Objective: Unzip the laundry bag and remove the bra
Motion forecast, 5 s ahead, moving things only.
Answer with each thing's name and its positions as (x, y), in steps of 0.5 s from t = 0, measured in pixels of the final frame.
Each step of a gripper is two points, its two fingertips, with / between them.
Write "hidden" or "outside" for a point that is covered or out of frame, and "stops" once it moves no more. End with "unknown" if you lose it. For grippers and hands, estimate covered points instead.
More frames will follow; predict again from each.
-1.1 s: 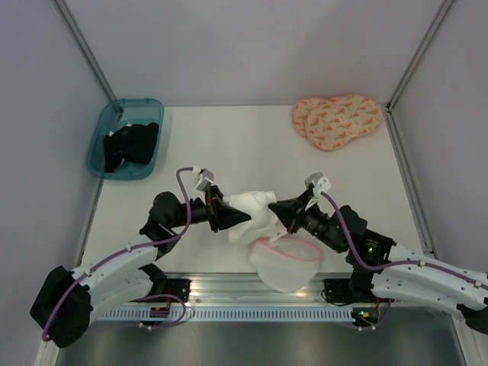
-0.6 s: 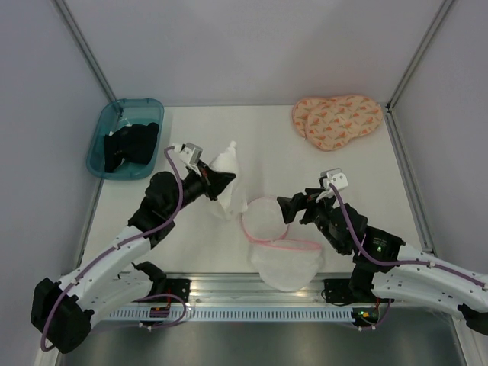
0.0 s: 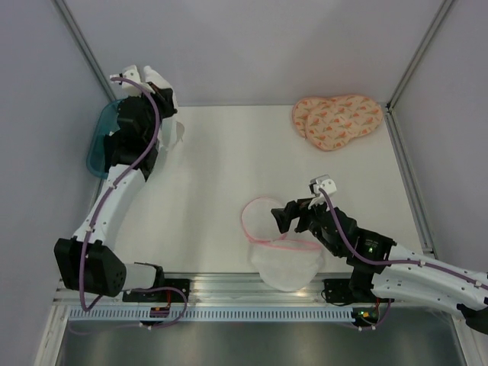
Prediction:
white bra: (164, 108) (134, 101) (119, 122) (123, 128) (127, 130) (131, 143) (126, 146) (124, 148) (118, 149) stops
robot's left gripper: (170, 90)/(170, 90) (138, 83)/(138, 83) (116, 104)/(116, 104) (119, 121)/(138, 107) (154, 125)/(173, 111) (148, 127)/(165, 112) (155, 138)/(155, 138) (133, 169)/(133, 169) (140, 157)/(140, 157) (193, 165)/(209, 152) (224, 213)/(241, 208)
robot's right gripper: (272, 209)/(296, 201) (270, 216)/(292, 206) (266, 219)/(288, 210) (262, 220)/(285, 211) (272, 210)/(296, 203) (283, 208)/(307, 204) (280, 212)/(304, 206) (283, 213)/(307, 208) (282, 215)/(306, 210) (292, 213)/(318, 212) (290, 220)/(315, 220)

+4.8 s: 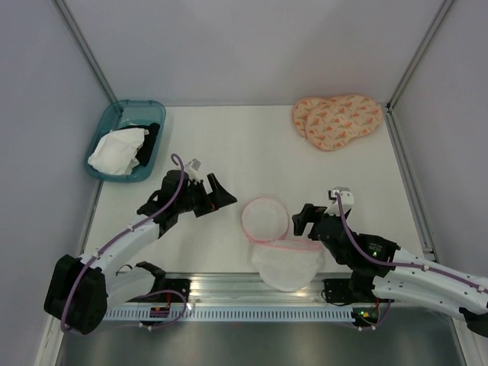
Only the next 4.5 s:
white mesh laundry bag with pink trim: (281, 247) (281, 247) (281, 247) (281, 246) (278, 226) (274, 221) (264, 234) (256, 249) (255, 253) (254, 254)
robot's left gripper: (218, 206)/(235, 199) (230, 219)/(246, 215) (226, 225)/(242, 221) (225, 224)/(241, 221) (224, 225)/(240, 221) (217, 223)/(234, 218) (203, 220)/(220, 213) (198, 222)/(216, 213) (201, 221)/(219, 213) (216, 217)/(230, 215)
robot's right gripper: (294, 217)/(318, 217) (289, 210)/(314, 209) (276, 202)/(295, 198) (276, 207)/(283, 204) (284, 197)/(284, 197) (299, 170)/(299, 170) (272, 210)/(272, 210) (254, 240)/(254, 240) (245, 241)/(272, 224) (286, 209)/(314, 203)

